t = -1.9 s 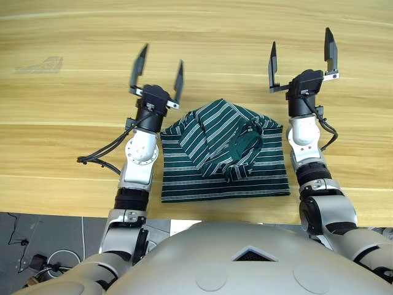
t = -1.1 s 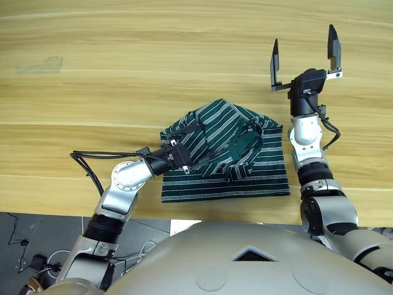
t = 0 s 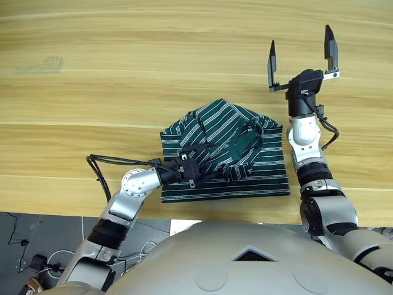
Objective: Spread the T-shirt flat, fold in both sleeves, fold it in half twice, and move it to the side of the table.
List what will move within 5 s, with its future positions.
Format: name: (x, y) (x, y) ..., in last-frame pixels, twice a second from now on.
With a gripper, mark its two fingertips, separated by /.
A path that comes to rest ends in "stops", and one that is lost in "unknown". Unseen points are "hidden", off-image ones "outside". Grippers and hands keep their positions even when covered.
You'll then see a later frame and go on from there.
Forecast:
left gripper: (215, 145)/(223, 171) (216, 141)/(225, 166) (217, 132)/(229, 168) (219, 136)/(227, 162) (221, 140)/(226, 156) (222, 144)/(224, 150) (225, 136)/(227, 142) (228, 129)/(230, 133) (226, 122)/(229, 127) (219, 110)/(223, 115) (212, 96)/(216, 101)
right gripper: (273, 40)/(327, 25) (272, 41)/(326, 25) (271, 43)/(324, 28) (270, 44)/(323, 28) (269, 45)/(322, 29) (268, 46)/(321, 29) (254, 97)/(294, 78) (240, 147)/(267, 127) (232, 174)/(255, 153) (230, 181)/(249, 160) (237, 172)/(253, 152)

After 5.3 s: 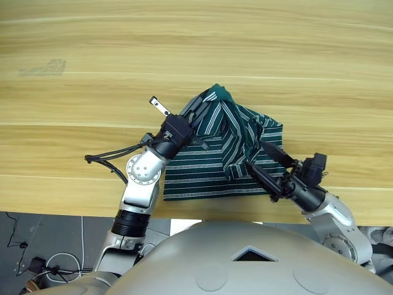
green striped T-shirt: (223, 149) (224, 150) (224, 151) (223, 126) (222, 93) (221, 61) (214, 23) (216, 66) (216, 108) (218, 111) (219, 113)
left gripper: (209, 90)/(213, 95) (216, 92)/(220, 97) (223, 94)/(226, 99) outside outside outside (214, 55)/(214, 60) (206, 102)/(206, 107) (195, 161)/(195, 165) (189, 141)/(187, 163) (180, 126)/(179, 150)
right gripper: (245, 162)/(261, 142) (244, 156)/(257, 141) (243, 151)/(254, 139) outside outside outside (264, 39)/(265, 34) (257, 93)/(258, 89) (249, 159)/(250, 156) (262, 160)/(262, 140) (273, 157)/(274, 129)

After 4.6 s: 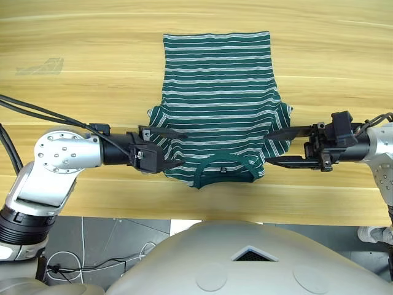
left gripper: (188, 136)/(185, 162) (178, 124)/(178, 147) (168, 112)/(170, 132) (164, 108)/(167, 127) (152, 86)/(159, 108) (124, 106)/(141, 115) (119, 146)/(135, 138) (128, 145)/(142, 140) (136, 145)/(142, 142) (136, 144)/(139, 142) (159, 143)/(162, 142)
right gripper: (265, 160)/(265, 136) (275, 157)/(276, 127) (286, 154)/(288, 119) (290, 158)/(293, 120) (289, 148)/(300, 105) (335, 55)/(357, 37) (378, 0)/(392, 0) (378, 0)/(392, 0) (363, 0)/(392, 0) (354, 0)/(392, 0) (349, 0)/(392, 0)

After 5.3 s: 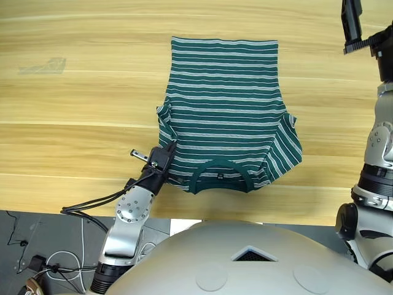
left gripper: (173, 142)/(176, 142) (190, 146)/(193, 147) (202, 154)/(211, 164) (159, 121)/(172, 129) (117, 89)/(132, 93) (123, 93)/(137, 97) (128, 97)/(143, 101) (134, 100)/(149, 105) (141, 103)/(155, 109) (148, 108)/(161, 113) (153, 113)/(166, 118)
right gripper: (346, 0)/(392, 0) (340, 1)/(391, 0) (324, 19)/(382, 0) (309, 84)/(350, 63) (294, 149)/(317, 125) (293, 149)/(308, 133) (292, 149)/(299, 141) (289, 148)/(291, 145) (278, 146)/(281, 142) (263, 144)/(267, 140) (255, 145)/(260, 138)

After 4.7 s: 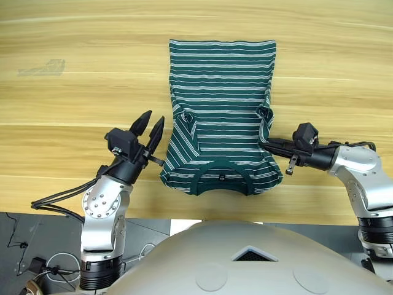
green striped T-shirt: (222, 117) (222, 117) (222, 117) (222, 117) (222, 117) (222, 117) (222, 117) (222, 117) (222, 117) (219, 119) (220, 130)
left gripper: (151, 111)/(163, 116) (155, 114)/(167, 120) (141, 104)/(154, 109) (103, 111)/(111, 120) (163, 171)/(160, 176) (170, 169)/(167, 174) (175, 167)/(173, 171) (174, 166)/(173, 170) (174, 165)/(173, 169) (159, 150)/(158, 154) (163, 174)/(163, 178)
right gripper: (259, 144)/(262, 140) (253, 146)/(259, 136) (278, 117)/(302, 93) (314, 113)/(354, 77) (290, 172)/(294, 149) (283, 170)/(286, 143) (276, 168)/(279, 141) (272, 170)/(274, 154) (268, 172)/(269, 167) (271, 177)/(271, 172) (281, 177)/(281, 173)

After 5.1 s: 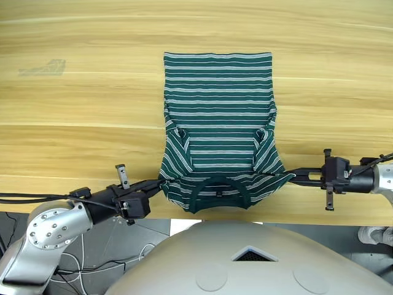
green striped T-shirt: (220, 132) (218, 136) (216, 98) (213, 89) (212, 83) (212, 83) (245, 81) (243, 98) (220, 121) (219, 124) (219, 124)
left gripper: (166, 181)/(165, 185) (155, 173)/(155, 178) (157, 74)/(157, 79) (134, 37)/(144, 48) (102, 9)/(129, 18) (84, 0)/(128, 0) (108, 0)/(143, 12) (126, 0)/(154, 24) (137, 3)/(161, 31) (152, 27)/(172, 54) (168, 118)/(170, 132)
right gripper: (283, 177)/(283, 173) (286, 176)/(286, 171) (279, 80)/(279, 74) (286, 55)/(295, 44) (276, 44)/(291, 25) (254, 64)/(261, 41) (283, 72)/(289, 53) (270, 110)/(270, 98) (235, 157)/(230, 142) (237, 122)/(246, 91) (273, 134)/(281, 110)

